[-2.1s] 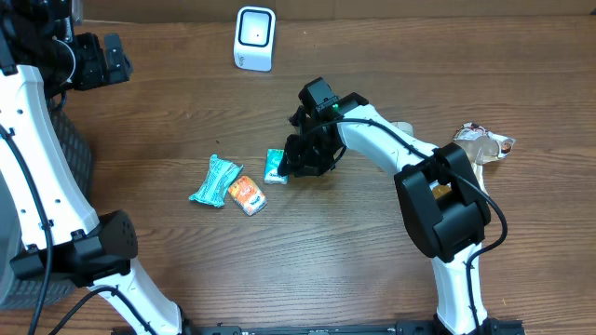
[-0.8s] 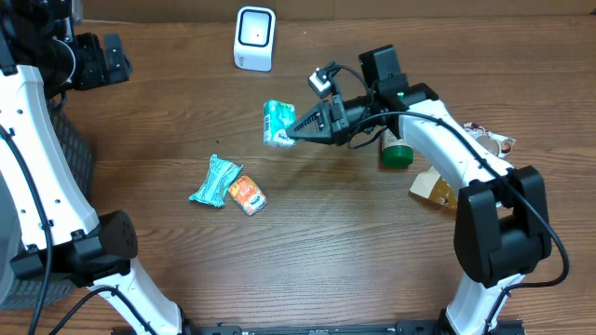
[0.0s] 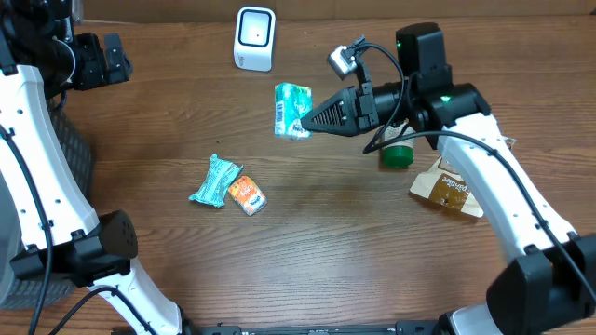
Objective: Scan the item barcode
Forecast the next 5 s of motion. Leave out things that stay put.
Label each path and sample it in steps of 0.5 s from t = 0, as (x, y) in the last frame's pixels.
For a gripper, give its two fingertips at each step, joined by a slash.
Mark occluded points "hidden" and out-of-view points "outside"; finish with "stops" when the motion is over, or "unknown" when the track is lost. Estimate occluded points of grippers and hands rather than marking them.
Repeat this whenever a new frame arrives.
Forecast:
small teal tissue pack: (293, 111) (278, 45) hidden (253, 31) (253, 34) (257, 36) (310, 57) (391, 103) (416, 136) (426, 149) (426, 149)
robot's right gripper: (303, 126)/(303, 126) (297, 89)/(297, 89) (266, 16)/(266, 16) (264, 33)/(264, 33) (259, 34)/(259, 34) (264, 48)/(264, 48) (342, 82)/(342, 81) (431, 116)/(431, 116) (435, 140)/(472, 147) (359, 109)/(394, 111) (268, 160)/(294, 147)

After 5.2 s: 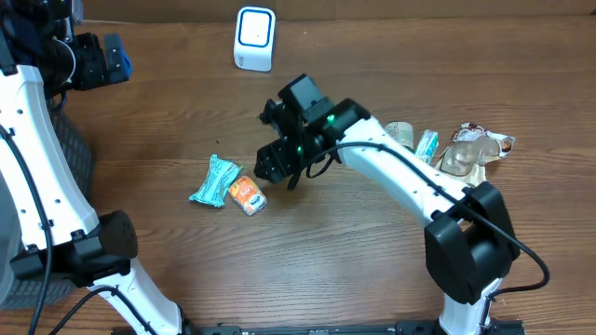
small orange tissue pack: (248, 195) (247, 195) (247, 197) (251, 193) (270, 141) (315, 104) (294, 131) (275, 33) (260, 8) (255, 19) (266, 37)
robot's right gripper: (260, 174)/(285, 160) (253, 189)/(273, 177) (253, 200)/(261, 195) (262, 202)/(262, 202) (283, 143)/(283, 143) (326, 115)/(326, 115) (306, 131)/(306, 131) (294, 27)/(294, 27) outside (267, 30)/(267, 30) (260, 34)/(260, 34)

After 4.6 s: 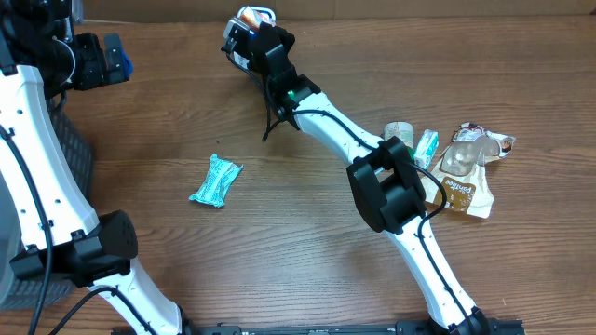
small orange tissue pack: (254, 21) (271, 43) (291, 67) (362, 122) (428, 133) (437, 160) stops
flat teal wipes packet: (216, 181) (216, 181) (216, 181) (216, 181) (216, 181) (216, 181) (216, 181) (216, 181) (215, 182) (221, 183) (245, 177)
robot's right gripper: (266, 27)/(266, 27) (260, 37)/(260, 37) (313, 83)/(313, 83) (371, 128)/(371, 128) (440, 137)/(440, 137) (427, 143)/(447, 152) (322, 112)/(344, 113) (246, 152)/(266, 151) (230, 171)/(247, 172) (233, 181)/(234, 181) (256, 153)/(271, 146)

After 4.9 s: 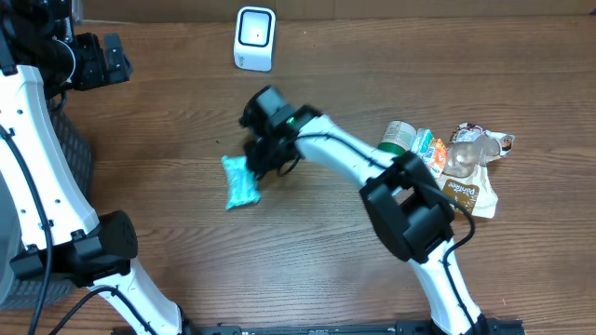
flat teal wipes packet: (241, 181) (253, 169) (253, 169) (261, 169) (272, 173) (277, 173) (281, 171) stops
robot's right gripper: (251, 166)/(252, 166) (270, 142)/(272, 141) (251, 174)/(251, 174) (242, 179)/(263, 176) (253, 166)/(270, 163) (251, 209)/(268, 205) (275, 191)/(292, 189) (278, 169)/(300, 166) (313, 142)/(336, 141) (306, 154)/(327, 153) (291, 160)/(308, 161)

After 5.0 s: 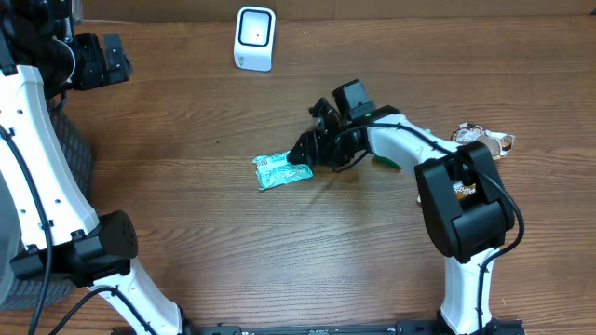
flat teal wipes packet: (282, 169) (275, 170) (270, 170) (268, 166) (287, 148) (320, 135) (316, 141) (288, 82) hidden hidden (260, 9)
robot's right gripper: (291, 160)/(308, 161) (283, 170)/(293, 171) (287, 170)/(287, 170) (286, 168)/(286, 168) (290, 150)/(290, 150) (349, 144)/(349, 144) (341, 148)/(341, 148) (304, 75)/(304, 75) (291, 10)/(292, 10) outside (268, 8)/(268, 8)

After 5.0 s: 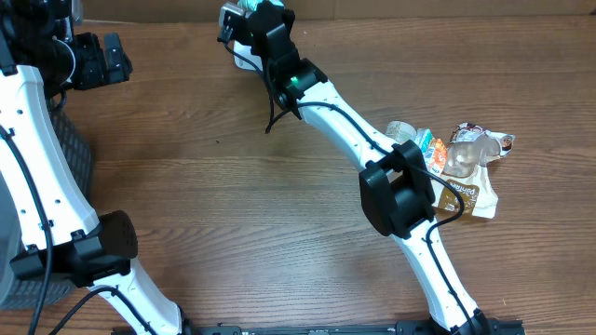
flat teal wipes packet: (260, 9) (259, 14) hidden (333, 43) (398, 91) (460, 141) (448, 147) (450, 140) stops
robot's right gripper: (268, 8)/(268, 8) (268, 8)/(268, 8) (279, 24)/(279, 24) (338, 41)/(338, 41) (465, 89)/(465, 89) (466, 140)/(486, 149) (446, 131)/(475, 143) (433, 140)/(477, 149) (404, 155)/(457, 155) (404, 155)/(456, 155) (425, 175)/(482, 171)

